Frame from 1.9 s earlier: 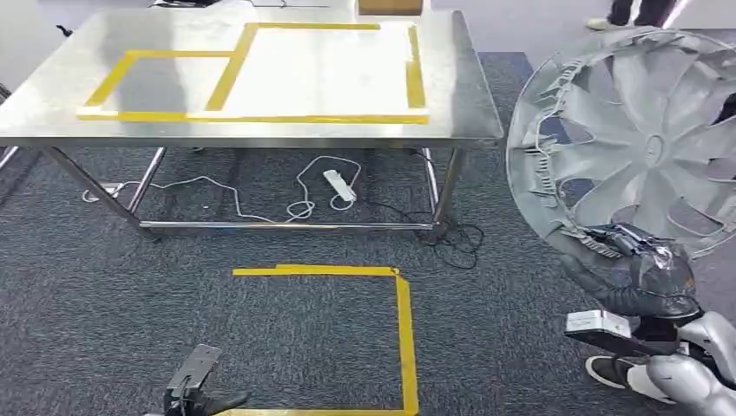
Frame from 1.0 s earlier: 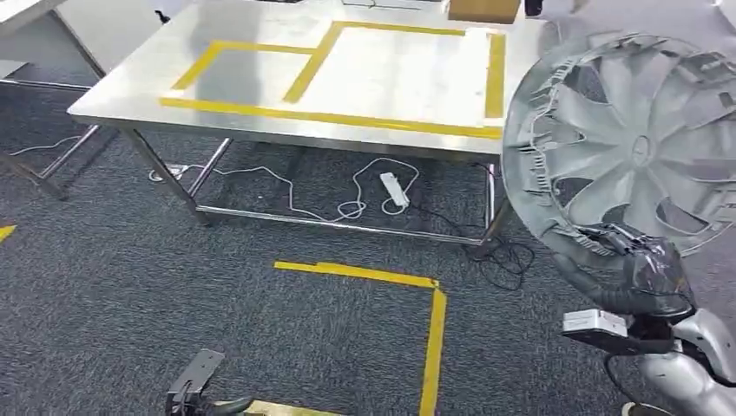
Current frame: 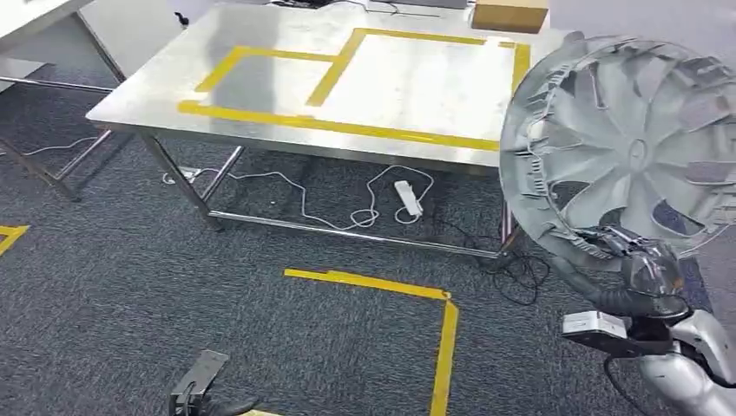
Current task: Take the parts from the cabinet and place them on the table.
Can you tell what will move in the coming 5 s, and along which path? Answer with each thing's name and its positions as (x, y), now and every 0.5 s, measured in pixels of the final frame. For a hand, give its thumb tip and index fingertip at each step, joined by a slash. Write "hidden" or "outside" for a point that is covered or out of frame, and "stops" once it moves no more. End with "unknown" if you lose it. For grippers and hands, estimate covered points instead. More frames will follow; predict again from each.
grey plastic hubcap: (629, 154) (628, 157) (627, 158) (629, 159) (629, 159) (624, 164) stops
left robot hand: (258, 400)/(219, 372) (256, 401)/(217, 372) (256, 402)/(218, 373) (254, 401)/(217, 373) (253, 402)/(217, 373) (250, 406)/(214, 376) (247, 411)/(212, 379) (250, 406)/(214, 377) (254, 409)/(219, 378) stops
right robot hand: (554, 261)/(575, 231) (556, 264)/(576, 233) (555, 264)/(575, 233) (556, 265)/(577, 234) (556, 265)/(576, 235) (552, 270)/(572, 240) (549, 275)/(568, 245) (552, 274)/(572, 244) (555, 269)/(575, 239) (557, 269)/(578, 239) (553, 271)/(573, 242)

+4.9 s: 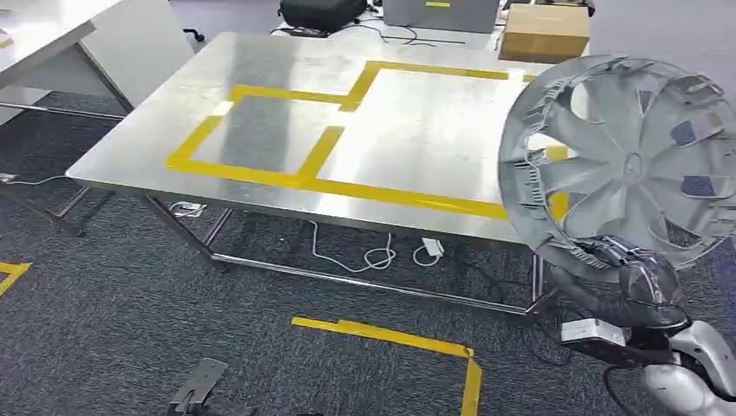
grey plastic hubcap: (623, 169) (621, 172) (620, 178) (619, 184) (619, 184) (619, 182) (616, 186) (617, 184) (618, 187) (624, 182) (622, 180)
left robot hand: (256, 410)/(217, 380) (243, 410)/(213, 380) (241, 413)/(211, 383) (240, 414)/(209, 385) (239, 414)/(208, 386) (239, 414)/(208, 385) (243, 414)/(212, 387) stops
right robot hand: (553, 270)/(574, 241) (552, 276)/(572, 246) (552, 282)/(572, 251) (551, 287)/(572, 256) (552, 287)/(574, 256) (554, 283)/(576, 252) (553, 284)/(574, 253) (552, 283)/(574, 253) (555, 287)/(576, 256) stops

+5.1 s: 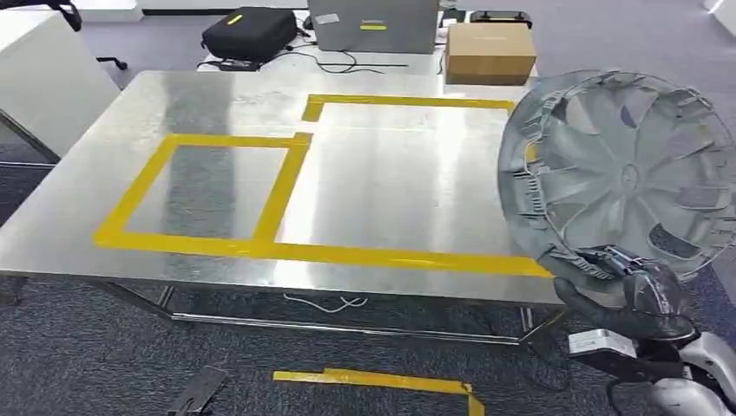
grey plastic hubcap: (621, 180) (599, 157) (541, 154) (490, 150) (446, 146) (443, 146) (453, 150) (452, 156) (404, 195) (408, 205) (398, 195)
left robot hand: (248, 414)/(219, 388) (250, 414)/(224, 372) (263, 413)/(243, 369) (263, 411)/(249, 367) (272, 412)/(257, 367) (268, 414)/(254, 370) (257, 414)/(250, 371) (254, 414)/(247, 372) (270, 407)/(254, 372) (265, 414)/(257, 376) (261, 414)/(256, 378)
right robot hand: (558, 283)/(578, 251) (555, 251)/(565, 219) (521, 237)/(514, 208) (485, 232)/(473, 205) (455, 235)/(439, 209) (451, 236)/(435, 211) (458, 241)/(442, 214) (460, 243)/(444, 217) (454, 256)/(433, 199) stops

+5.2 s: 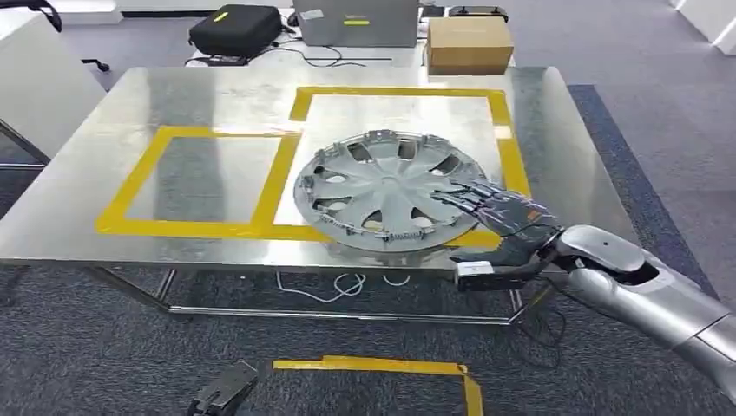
grey plastic hubcap: (391, 190) (411, 167) (395, 148) (400, 129) (389, 109) (399, 94) (434, 86) (524, 97) (606, 108) (706, 141) (734, 178)
left robot hand: (260, 414)/(255, 378) (255, 414)/(251, 376) (256, 414)/(251, 380) (249, 414)/(239, 385) (244, 414)/(233, 385) (235, 414)/(222, 385) (243, 414)/(228, 388) (241, 414)/(228, 378) (248, 414)/(236, 380) (236, 414)/(217, 392) (245, 414)/(223, 394)
right robot hand: (451, 257)/(432, 194) (454, 256)/(435, 197) (488, 263)/(483, 210) (548, 284)/(543, 248) (578, 325)/(576, 283) (571, 406)/(597, 384) (544, 414)/(562, 398) (516, 414)/(534, 394) (522, 414)/(545, 400) (492, 414)/(511, 403) (494, 414)/(515, 402)

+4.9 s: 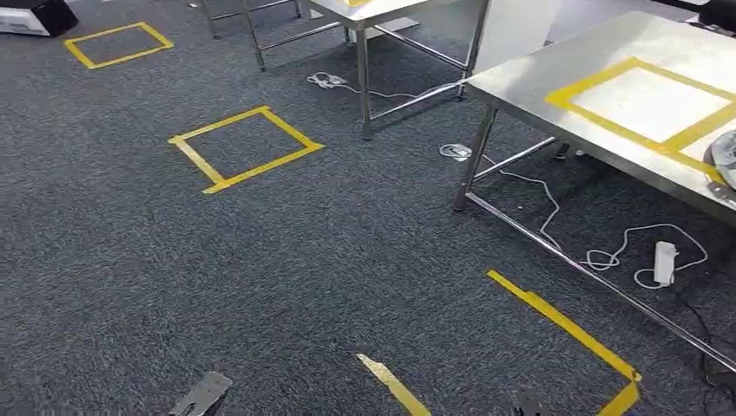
left robot hand: (241, 414)/(220, 393) (249, 414)/(227, 395) (254, 414)/(233, 398) (253, 414)/(233, 401) outside outside outside outside outside outside outside
right robot hand: (498, 414)/(517, 406) (480, 414)/(503, 394) (480, 414)/(503, 395) (471, 414)/(493, 398) (460, 414)/(481, 404) outside outside outside outside outside outside

